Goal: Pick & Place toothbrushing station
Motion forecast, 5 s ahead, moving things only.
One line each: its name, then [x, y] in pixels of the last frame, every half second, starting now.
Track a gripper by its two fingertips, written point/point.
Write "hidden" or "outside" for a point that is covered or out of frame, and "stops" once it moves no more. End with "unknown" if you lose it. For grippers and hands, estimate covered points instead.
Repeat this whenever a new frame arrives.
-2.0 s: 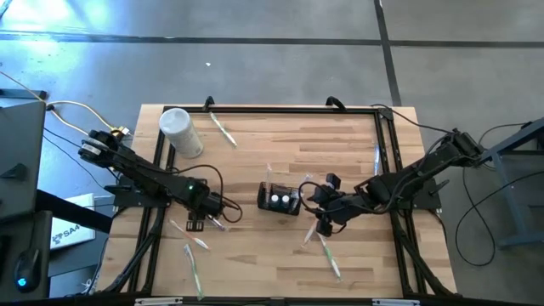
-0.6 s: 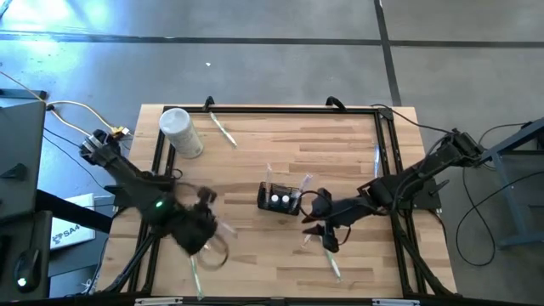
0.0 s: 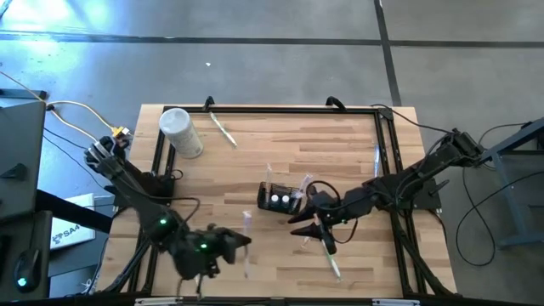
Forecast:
purple wrapped toothbrush: [246, 244] [256, 239] [265, 235] [274, 230] [274, 230] [274, 231] [284, 217] [295, 204] [298, 201] stops
robot's left gripper: [252, 240]/[251, 239] [271, 233]/[271, 232] [273, 233]/[273, 233] [278, 229]/[278, 228] [279, 225]/[279, 225] [280, 229]/[277, 229] [275, 221]/[270, 227] [261, 212]/[258, 222] [262, 189]/[261, 200] [263, 183]/[262, 192] [264, 192]/[262, 201]
robot's right gripper: [290, 233]/[288, 224] [278, 226]/[276, 215] [276, 228]/[272, 210] [274, 224]/[271, 208] [268, 223]/[266, 217] [268, 220]/[268, 219] [279, 208]/[279, 208] [298, 209]/[298, 208] [301, 199]/[301, 199] [297, 194]/[297, 194] [293, 196]/[293, 195]

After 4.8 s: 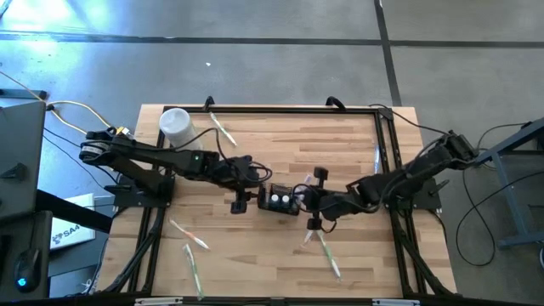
robot's left gripper: [262, 186]/[261, 196] [265, 202]/[262, 212] [262, 214]/[258, 224] [261, 214]/[258, 224] [261, 214]/[258, 224] [260, 214]/[257, 224] [261, 217]/[258, 227] [264, 229]/[261, 238] [261, 249]/[257, 259] [257, 262]/[253, 272] [252, 269]/[248, 279]
robot's right gripper: [294, 196]/[294, 195] [290, 198]/[290, 198] [289, 199]/[289, 197] [289, 204]/[291, 192] [295, 203]/[297, 186] [327, 236]/[324, 220] [327, 250]/[330, 236] [320, 257]/[326, 245] [322, 247]/[328, 239] [321, 243]/[329, 237] [323, 248]/[331, 242]

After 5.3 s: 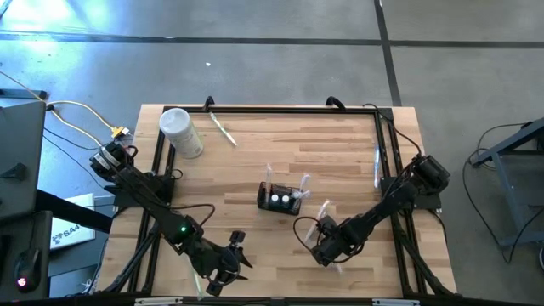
purple wrapped toothbrush: [298, 198] [298, 198] [298, 198] [298, 198] [298, 198] [298, 198] [298, 198] [298, 198] [298, 198] [298, 198] [296, 209]
green wrapped toothbrush: [329, 250] [335, 252] [323, 253] [305, 243] [288, 234] [280, 230] [280, 230] [277, 224] [264, 197] [260, 179] [265, 180]
robot's left gripper: [253, 269]/[248, 280] [255, 267]/[250, 277] [258, 245]/[255, 259] [281, 226]/[274, 251] [289, 220]/[283, 246] [288, 220]/[283, 244] [286, 227]/[285, 233] [285, 229]/[284, 229] [266, 190]/[266, 191] [264, 168]/[264, 169] [265, 174]/[265, 174]
robot's right gripper: [329, 244]/[332, 242] [332, 242]/[332, 242] [319, 242]/[319, 242] [301, 240]/[301, 240] [288, 231]/[288, 230] [282, 230]/[282, 230] [282, 233]/[282, 233] [282, 242]/[284, 234] [299, 241]/[306, 227] stops

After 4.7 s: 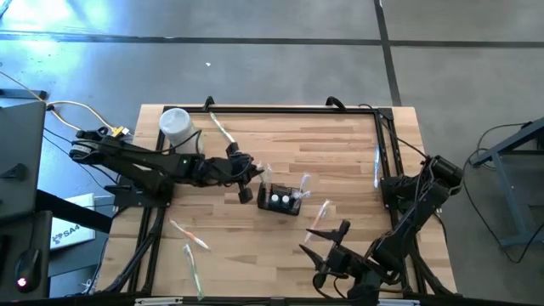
purple wrapped toothbrush: [298, 198] [295, 217] [296, 211] [298, 205] stops
green wrapped toothbrush: [263, 178] [266, 182] [260, 182] [254, 181] [251, 182] [255, 186] [259, 189] [263, 189] [265, 190] stops
robot's left gripper: [264, 170]/[264, 170] [266, 173]/[266, 173] [264, 166]/[264, 167] [256, 166]/[256, 167] [252, 183]/[252, 184] [261, 188]/[261, 189] [262, 183]/[262, 184] [266, 190]/[266, 191] [270, 194]/[270, 195] [269, 195]/[269, 198] [269, 191]/[270, 200]

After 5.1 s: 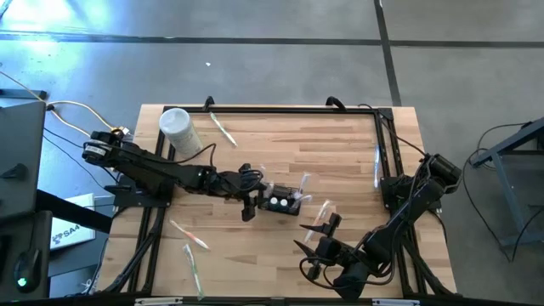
green wrapped toothbrush: [194, 271] [194, 271] [194, 271] [194, 271] [194, 271] [194, 271] [194, 271] [194, 271] [187, 272] [187, 272] [194, 260]
robot's left gripper: [269, 190]/[270, 200] [258, 181]/[259, 194] [222, 218]/[220, 230] [191, 229]/[194, 240] [185, 252]/[192, 259] [189, 267]/[199, 270] [183, 264]/[195, 266] [185, 261]/[196, 263] [188, 262]/[190, 263] [196, 263]/[196, 264] [199, 259]/[200, 259]
robot's right gripper: [295, 239]/[300, 225] [295, 240]/[300, 226] [295, 239]/[300, 225] [292, 237]/[298, 224] [292, 238]/[297, 225] [292, 240]/[297, 227] [293, 249]/[296, 235] [293, 249]/[296, 236] [293, 252]/[296, 238] [292, 251]/[295, 237] [287, 252]/[290, 238]

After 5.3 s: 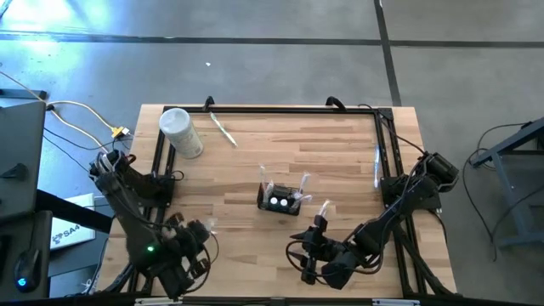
green wrapped toothbrush: [201, 242] [212, 196] [212, 192] [230, 178] [251, 168] [257, 173] [263, 178] [262, 184] [262, 190] stops
robot's left gripper: [205, 238]/[205, 239] [219, 191]/[219, 192] [215, 184]/[215, 185] [234, 180]/[234, 181] [260, 168]/[260, 169] [269, 172]/[269, 173] [264, 175]/[264, 176] [267, 178]/[267, 179] [268, 184]/[268, 186] [268, 183]/[267, 188] [269, 183]/[266, 194]
robot's right gripper: [287, 251]/[291, 238] [288, 251]/[292, 238] [286, 242]/[291, 229] [283, 232]/[289, 219] [284, 230]/[290, 218] stops

